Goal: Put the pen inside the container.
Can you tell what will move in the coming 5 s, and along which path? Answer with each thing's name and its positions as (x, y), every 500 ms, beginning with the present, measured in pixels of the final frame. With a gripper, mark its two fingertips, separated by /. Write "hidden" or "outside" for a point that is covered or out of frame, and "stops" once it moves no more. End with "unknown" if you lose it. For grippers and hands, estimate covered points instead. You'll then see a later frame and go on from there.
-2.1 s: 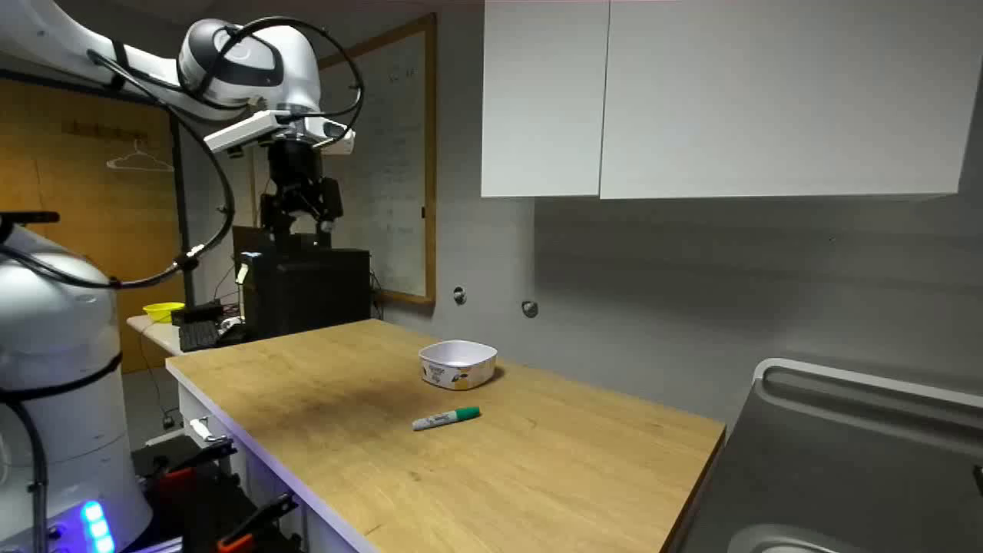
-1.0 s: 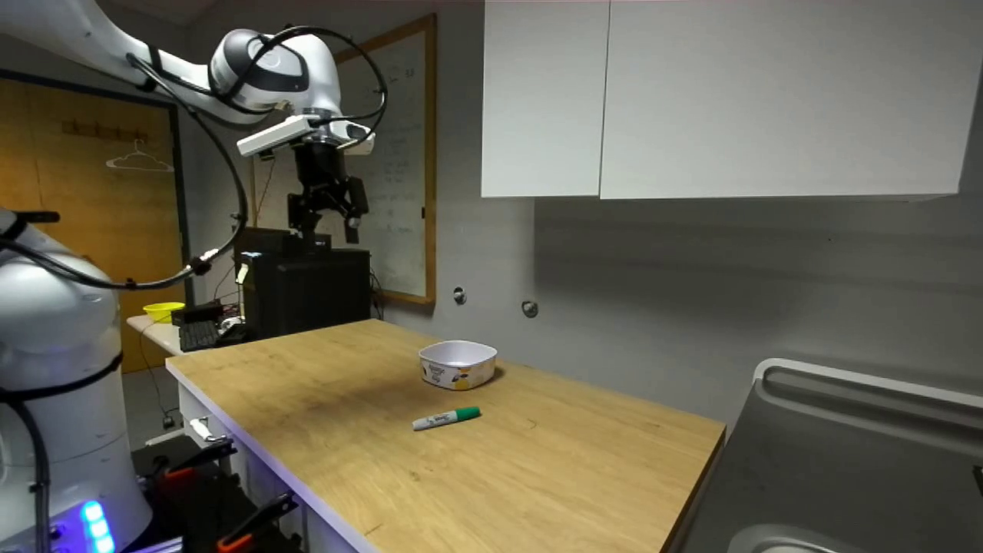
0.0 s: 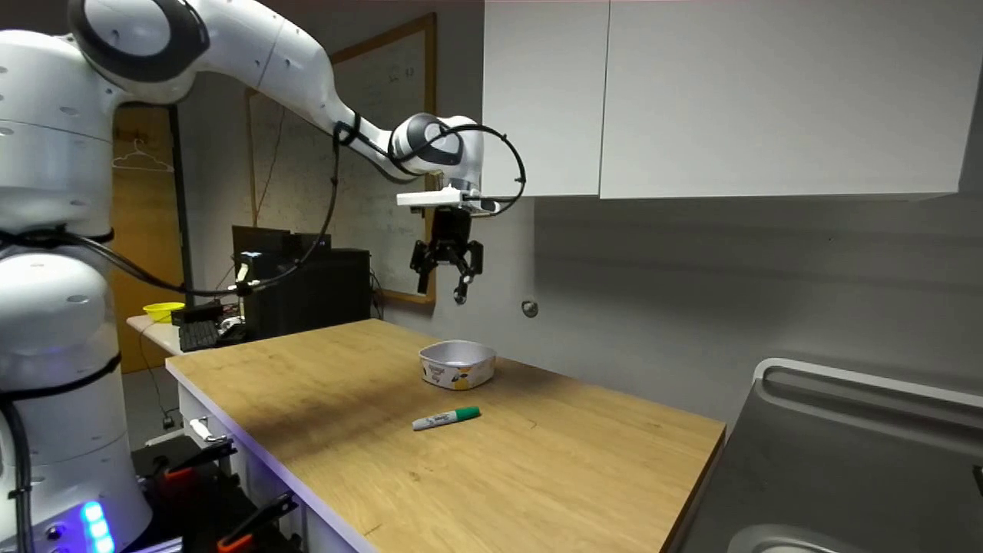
gripper: (461, 294)/(423, 291) (479, 338)/(442, 328) (487, 358)/(451, 347) (487, 358)/(452, 347) (477, 390)/(444, 375) (481, 410)/(452, 391) (478, 431)/(453, 408) (467, 440)/(443, 416) (447, 426)/(437, 415) (433, 417)/(432, 415) (435, 422)/(421, 410)

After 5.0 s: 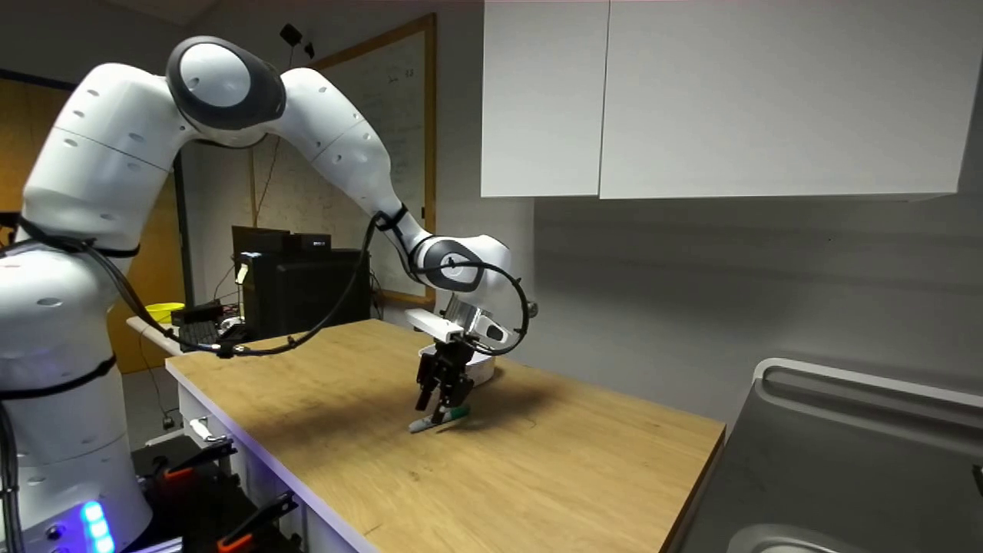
green-capped marker: (439, 419) (439, 419) (439, 419) (440, 419) (441, 419) (445, 405) (448, 364) (445, 332) stops
gripper: (435, 422)/(421, 410) (442, 414)/(415, 396) (443, 420)/(416, 401) (440, 430)/(419, 415) (436, 426)/(430, 422) (439, 419)/(434, 415) (444, 368)/(438, 366) (440, 328)/(433, 327) (446, 326)/(439, 326) stops

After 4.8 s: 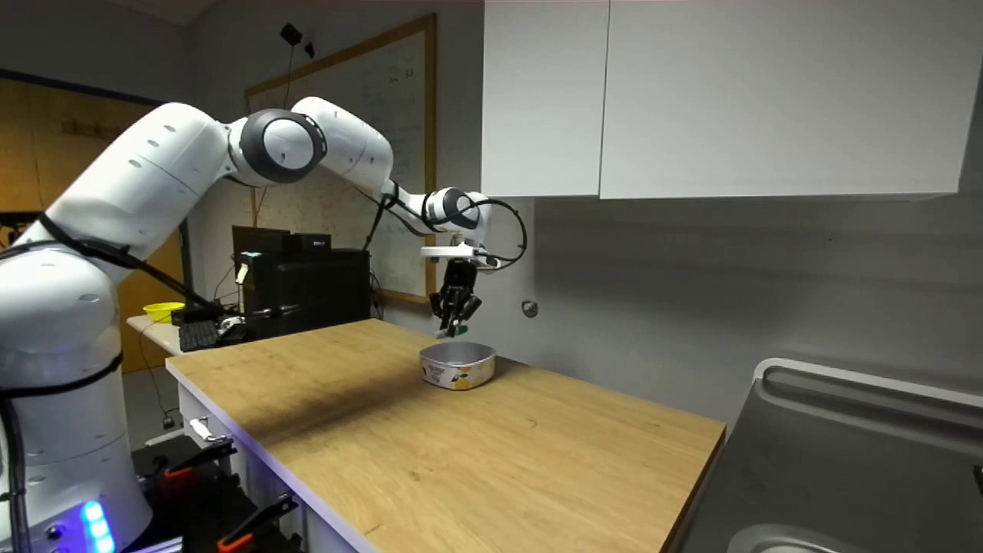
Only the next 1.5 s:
green-capped marker: (452, 332) (452, 336) (452, 344) (454, 361)

